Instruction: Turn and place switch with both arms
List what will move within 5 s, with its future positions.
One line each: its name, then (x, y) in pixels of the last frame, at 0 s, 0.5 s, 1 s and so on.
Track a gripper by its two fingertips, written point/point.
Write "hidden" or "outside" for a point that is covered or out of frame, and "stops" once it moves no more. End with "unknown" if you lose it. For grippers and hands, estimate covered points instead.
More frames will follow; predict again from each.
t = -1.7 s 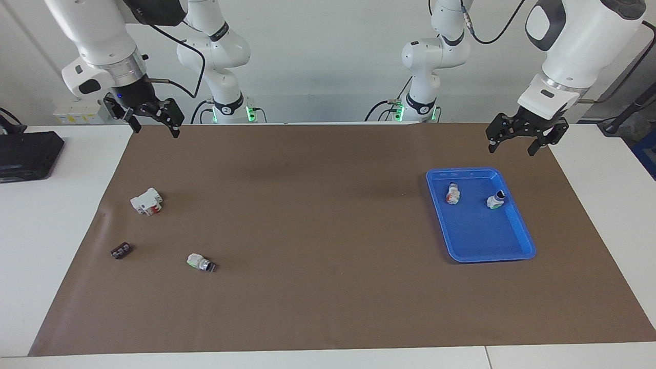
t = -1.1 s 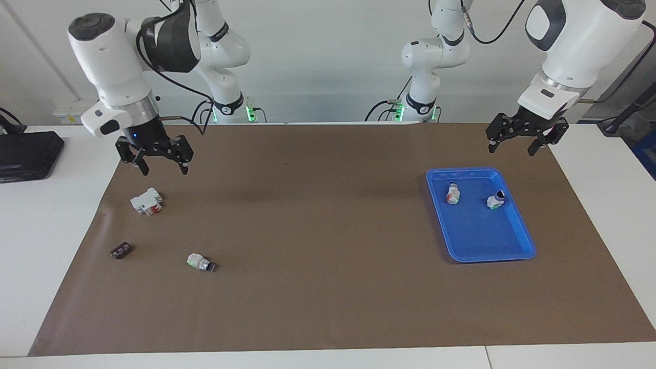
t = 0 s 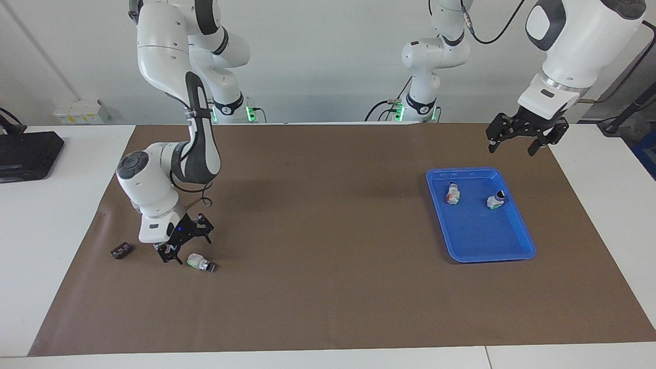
white and green rotary switch with black knob: (201, 262) (201, 262) (207, 262) (229, 258) (294, 212) (344, 166) (356, 137) (359, 136) (372, 130) stops
robot's left gripper: (493, 149)/(530, 151) (493, 149)/(530, 151) (493, 149)/(530, 151) (493, 149)/(530, 151) (493, 149)/(530, 151) (490, 148)/(527, 151) (457, 141)/(487, 151) (409, 130)/(429, 145) (393, 122)/(404, 135) (401, 121)/(408, 131) (396, 120)/(403, 129)
robot's right gripper: (181, 262)/(208, 243) (182, 268)/(208, 251) (194, 269)/(210, 258) (221, 265)/(229, 256) (295, 219)/(298, 209) (344, 171)/(347, 161) (352, 148)/(355, 139) (360, 145)/(362, 136) (373, 137)/(375, 129) stops

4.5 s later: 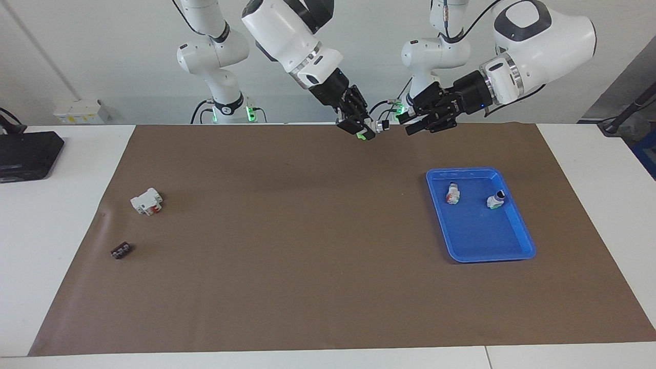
white and green rotary switch with black knob: (374, 129) (374, 129) (374, 129) (374, 129) (374, 129) (373, 129) (373, 129) (373, 129) (373, 129) (374, 130) (385, 144)
robot's left gripper: (401, 120)/(408, 131) (396, 120)/(403, 129) (385, 122)/(392, 131) (384, 123)/(389, 130) (386, 125)/(388, 128) (386, 125)/(388, 128) (387, 126)/(388, 127) (387, 127)/(388, 126) (389, 127)/(388, 125) (389, 128)/(389, 126) (405, 142)/(404, 140)

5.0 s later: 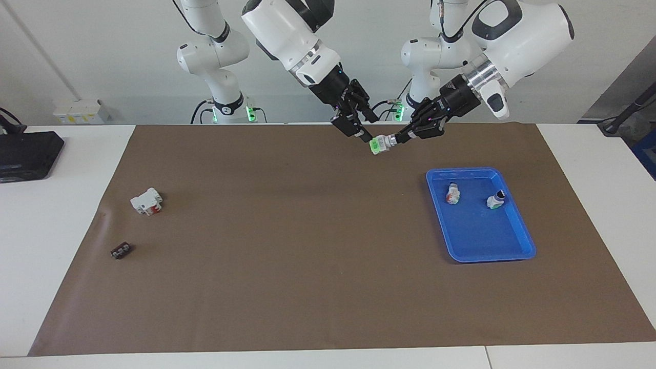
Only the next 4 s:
white and green rotary switch with black knob: (384, 144) (416, 161) (457, 166) (485, 172) (481, 183) (478, 192) stops
robot's left gripper: (404, 142)/(404, 139) (429, 157)/(429, 154) (484, 160)/(485, 158) (499, 171)/(501, 170) (489, 179)/(491, 177) (485, 184)/(494, 182) (484, 178)/(506, 176) (472, 143)/(497, 143) (481, 133)/(512, 134)
robot's right gripper: (369, 140)/(375, 120) (331, 163)/(346, 137) (260, 194)/(288, 169) (216, 192)/(253, 179) (134, 167)/(176, 163) (133, 126)/(172, 127) (136, 128)/(174, 129) stops

